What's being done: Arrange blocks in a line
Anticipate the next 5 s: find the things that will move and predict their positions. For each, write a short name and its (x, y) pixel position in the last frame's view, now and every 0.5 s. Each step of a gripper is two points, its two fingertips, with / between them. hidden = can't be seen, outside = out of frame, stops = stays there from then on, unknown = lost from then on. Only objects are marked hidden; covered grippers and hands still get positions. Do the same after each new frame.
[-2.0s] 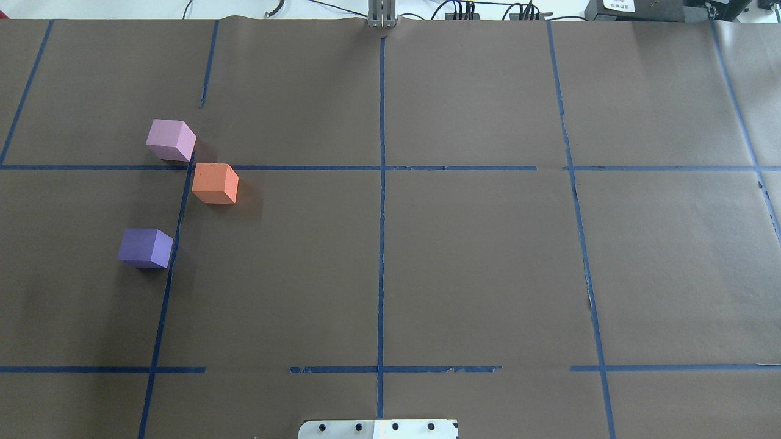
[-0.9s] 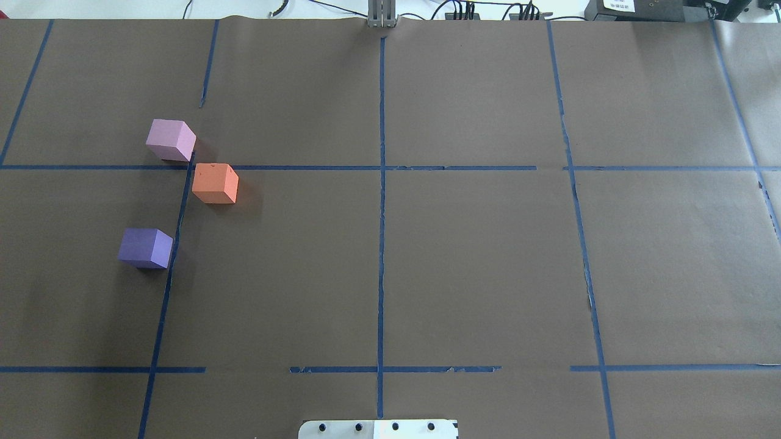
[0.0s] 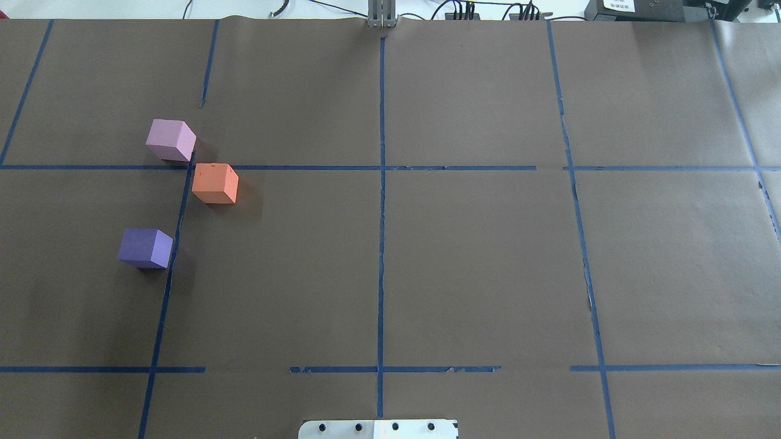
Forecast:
orange block: (215, 183) (215, 183) (215, 183) (215, 183) (215, 183) (215, 183) (215, 183) (215, 183) (215, 183) (216, 184) (199, 181)
robot's left gripper: outside outside (7, 133)/(50, 142) (127, 147)/(166, 157) (185, 160)/(223, 171) (192, 173)/(231, 180) (190, 175)/(230, 180) (189, 182)/(229, 184) (196, 185)/(233, 186) (200, 185)/(231, 186) (189, 169)/(216, 169)

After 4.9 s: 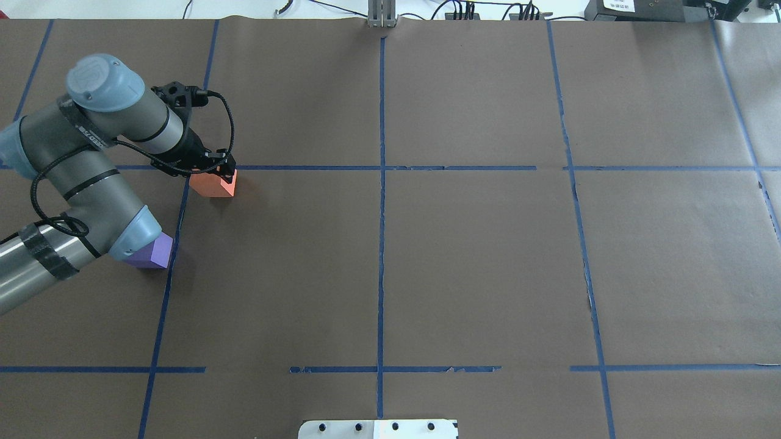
orange block: (214, 178) (161, 187) (131, 191) (140, 183) (144, 183) (148, 184) (152, 184) (153, 184) (154, 186) stops
robot's left gripper: (196, 174)/(224, 175) (149, 180)/(177, 181) (116, 191)/(144, 194) (128, 181)/(156, 184) (131, 182)/(158, 185) (134, 182)/(161, 184) (138, 183)/(164, 186) (140, 185)/(166, 187) stops

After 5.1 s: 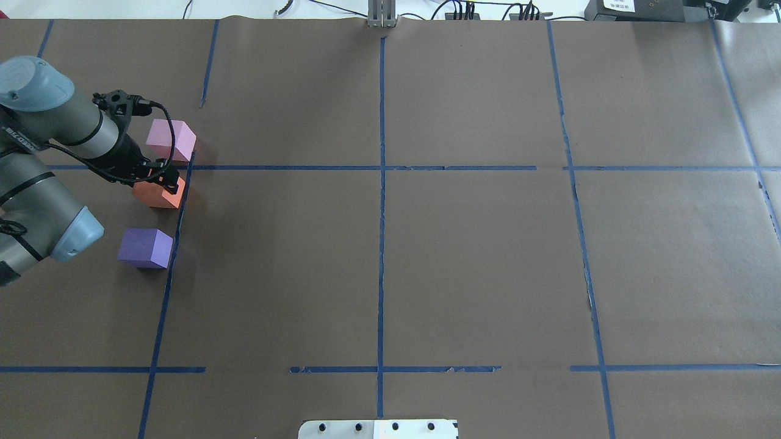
robot's left gripper: (142, 187)/(171, 190) (135, 186)/(176, 190) (137, 183)/(178, 186) (132, 175)/(174, 177) (117, 157)/(161, 158) (58, 132)/(105, 137) outside outside outside outside outside

